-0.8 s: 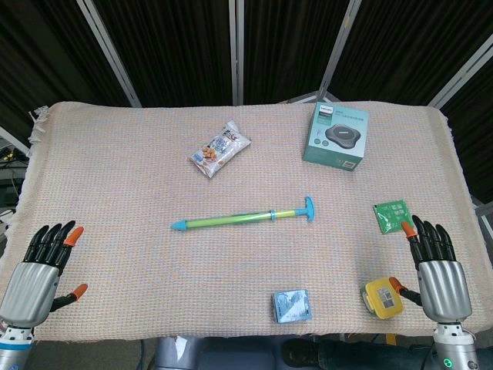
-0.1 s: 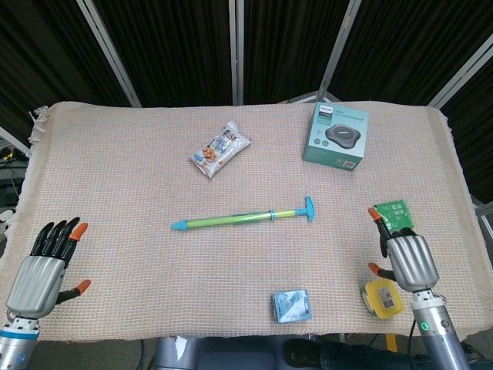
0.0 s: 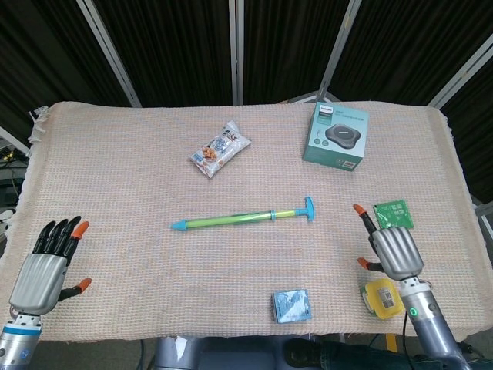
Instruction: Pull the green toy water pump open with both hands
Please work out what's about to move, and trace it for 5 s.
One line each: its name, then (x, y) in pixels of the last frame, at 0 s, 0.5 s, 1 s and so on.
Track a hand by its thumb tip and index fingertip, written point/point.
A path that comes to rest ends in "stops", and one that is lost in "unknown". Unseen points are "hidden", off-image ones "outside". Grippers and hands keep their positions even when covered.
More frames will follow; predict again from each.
left robot hand: (90, 279)/(88, 222) (89, 274)/(86, 217) (88, 270)/(84, 214) (87, 270)/(83, 214) (88, 270)/(86, 214) (123, 256)/(129, 205) (173, 244)/(182, 213) (196, 236)/(205, 213) (200, 234)/(207, 219) (201, 231)/(205, 220) (185, 227)/(188, 215)
right robot hand: (358, 259)/(354, 205) (321, 238)/(317, 205) (290, 220)/(286, 205) (288, 218)/(285, 208) (288, 219)/(286, 211) (293, 222)/(291, 214) (297, 223)/(295, 214) (297, 222)/(297, 214) (298, 222)/(297, 214) (300, 220)/(299, 213) (313, 214)/(312, 207)

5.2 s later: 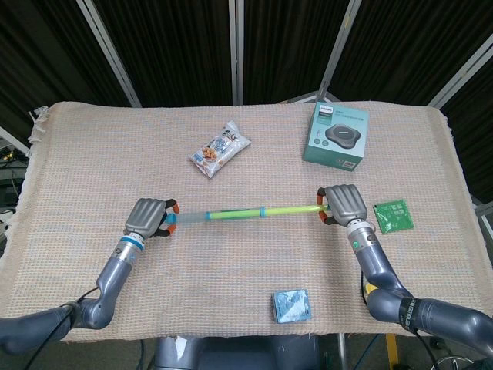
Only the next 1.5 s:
green toy water pump: (252, 213) (244, 212) (243, 214) (237, 222)
left robot hand: (175, 225)/(177, 213) (142, 224)/(143, 212) (138, 225)/(140, 213) (122, 230)/(120, 179)
right robot hand: (320, 211)/(320, 204) (338, 212)/(338, 204) (340, 214)/(340, 207) (354, 234)/(353, 180)

